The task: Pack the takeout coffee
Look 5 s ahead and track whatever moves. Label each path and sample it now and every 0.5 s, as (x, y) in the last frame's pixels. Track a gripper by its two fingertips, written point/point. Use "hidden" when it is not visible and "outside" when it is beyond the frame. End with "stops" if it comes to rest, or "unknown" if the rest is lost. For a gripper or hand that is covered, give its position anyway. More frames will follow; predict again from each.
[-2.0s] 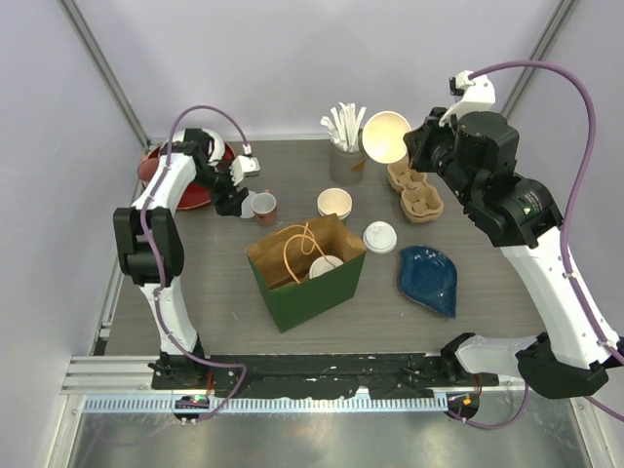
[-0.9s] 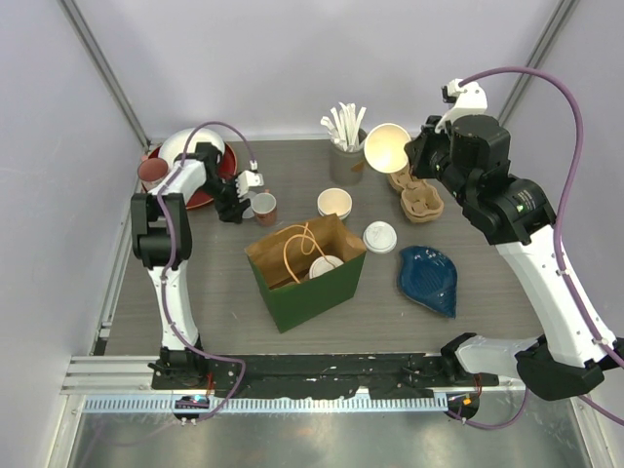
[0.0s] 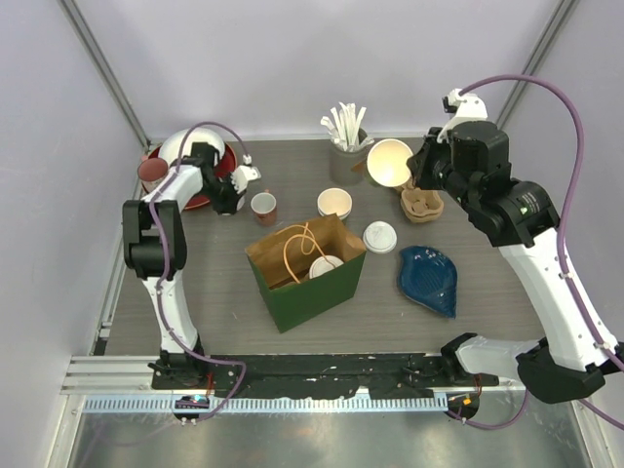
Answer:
green paper cup: (390, 163) (400, 233) (390, 282) (392, 279) (387, 283) stops
white plastic lid: (236, 198) (221, 169) (227, 148) (268, 160) (308, 187) (320, 192) (316, 159) (313, 132) (317, 127) (318, 130) (315, 133)
robot's left gripper: (235, 212)/(235, 212) (225, 180)/(225, 180) (234, 150)/(234, 150) (266, 160)/(266, 160) (311, 194)/(311, 194) (319, 196)/(319, 196) (319, 165)/(319, 165) (310, 131)/(310, 131) (319, 126)/(319, 126) (320, 130)/(320, 130) (317, 134)/(317, 134)
robot's right gripper: (412, 161)/(412, 161) (422, 235)/(422, 235) (408, 283)/(408, 283) (410, 277)/(410, 277) (407, 281)/(407, 281) (397, 264)/(415, 268) (377, 197)/(393, 187) (303, 212)/(311, 187) (321, 188)/(334, 169) (312, 167)/(323, 150) (308, 161)/(315, 150)

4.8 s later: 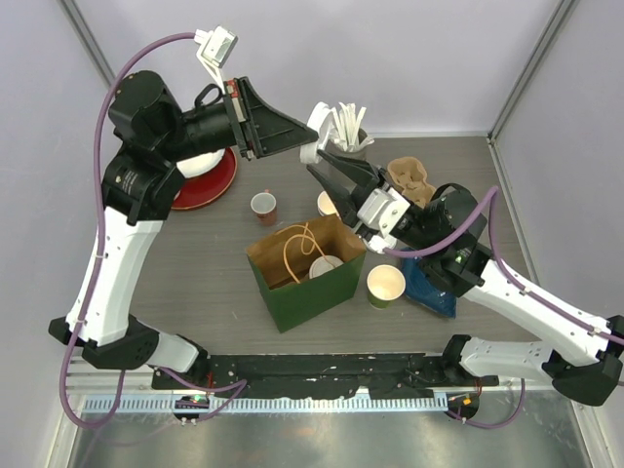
white plastic lid: (316, 133) (312, 134) (324, 142) (370, 148) (394, 210) (412, 258) (397, 276) (388, 273) (384, 272) (388, 275) (393, 277)
robot's left gripper: (318, 132)/(318, 132) (318, 135)/(318, 135) (318, 138)/(320, 139) (305, 132)/(316, 137) (219, 161)/(252, 176) (207, 182)/(240, 200) (207, 188)/(239, 207) (205, 189)/(236, 211) (205, 189)/(236, 212) (206, 190)/(237, 214) (213, 190)/(243, 214)
robot's right gripper: (309, 164)/(317, 150) (308, 158)/(309, 156) (321, 164)/(322, 163) (362, 169)/(363, 167) (395, 216)/(396, 216) (404, 252)/(405, 252) (389, 271)/(390, 271) (377, 273)/(378, 272) (371, 270)/(372, 270) (379, 275)/(380, 275) (378, 265)/(379, 265)

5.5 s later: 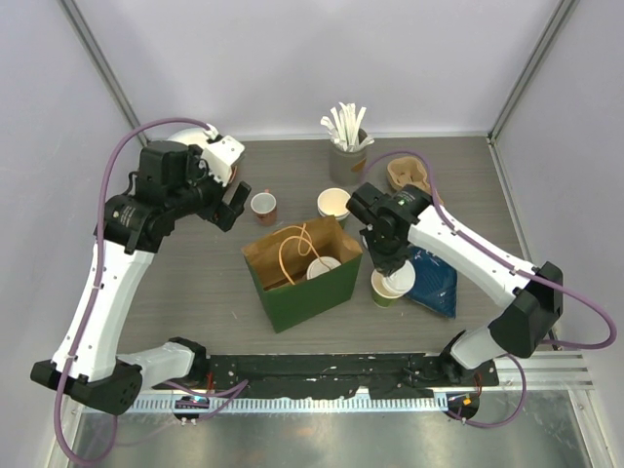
white plastic lid: (398, 276) (391, 282) (386, 279) stops
robot's right gripper: (387, 275)/(388, 274) (381, 283)/(382, 283) (377, 280)/(378, 280) (373, 280)/(378, 277) (356, 264)/(376, 255) (394, 272)/(394, 272) (385, 285)/(385, 285) (382, 271)/(382, 271) (380, 281)/(380, 281) (379, 269)/(379, 269) (394, 283)/(394, 283)

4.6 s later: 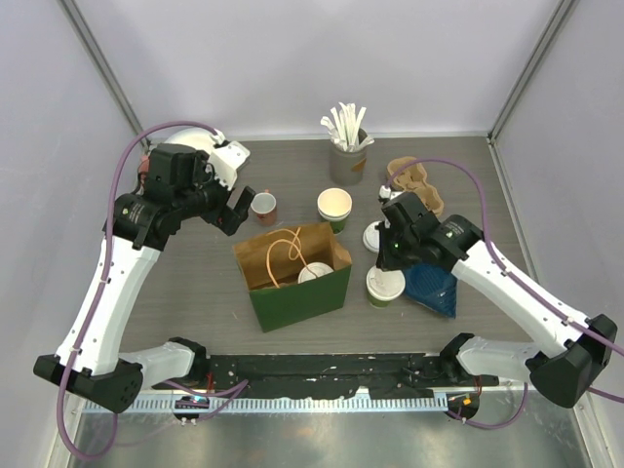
robot's left gripper: (219, 191)/(248, 214) (219, 191)/(248, 215) (220, 191)/(249, 215) (220, 192)/(249, 216) (220, 192)/(249, 216) (218, 192)/(247, 216) (239, 219)/(257, 246) (241, 225)/(257, 251) (234, 223)/(252, 247) stops
robot's right gripper: (380, 265)/(380, 265) (391, 282)/(391, 282) (366, 261)/(398, 255) (377, 268)/(406, 259) (366, 287)/(380, 274) (363, 282)/(376, 269) (369, 293)/(379, 270) (374, 297)/(377, 282) (369, 292)/(372, 278) (369, 289)/(371, 280) (376, 295)/(380, 278)

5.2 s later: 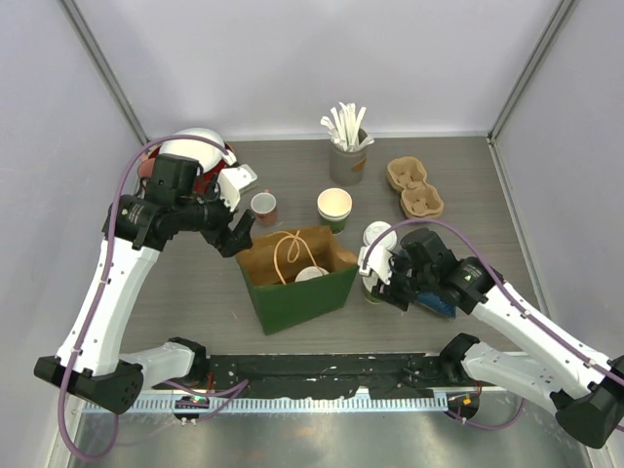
robot's right gripper: (382, 299)/(386, 277) (378, 297)/(381, 271) (372, 291)/(373, 278) (373, 291)/(374, 282) (372, 292)/(373, 283) (372, 290)/(372, 283) (373, 285)/(374, 283) (377, 286)/(377, 284) (376, 290)/(377, 281) (370, 281)/(380, 251) (395, 245)/(417, 242)

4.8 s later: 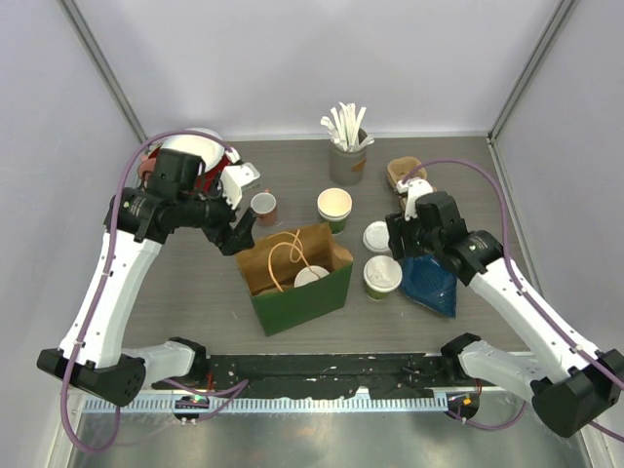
green paper cup: (381, 279) (381, 279) (381, 279) (381, 279) (382, 278) (383, 278) (383, 277) (382, 276) (381, 275) (384, 267) (373, 264)
white plastic lid: (382, 273) (382, 273) (382, 273) (382, 273) (383, 272) (384, 271) (384, 271) (383, 270) (382, 270) (388, 255) (374, 258)
robot's left gripper: (237, 220)/(255, 243) (266, 173)/(282, 192) (411, 263)/(421, 286) (393, 246)/(406, 254) (372, 248)/(382, 253) (375, 249)/(386, 254) (369, 260)/(377, 265) (370, 263)/(375, 266) (369, 262)/(375, 265) (375, 253)/(385, 259) (365, 245)/(371, 247)
robot's right gripper: (390, 245)/(413, 237) (399, 245)/(419, 247) (409, 253)/(427, 258) (425, 258)/(437, 264) (407, 266)/(417, 271) (394, 271)/(407, 275) (395, 273)/(403, 275) (397, 273)/(402, 274) (398, 272)/(402, 274) (394, 259)/(405, 262) (406, 250)/(416, 254)

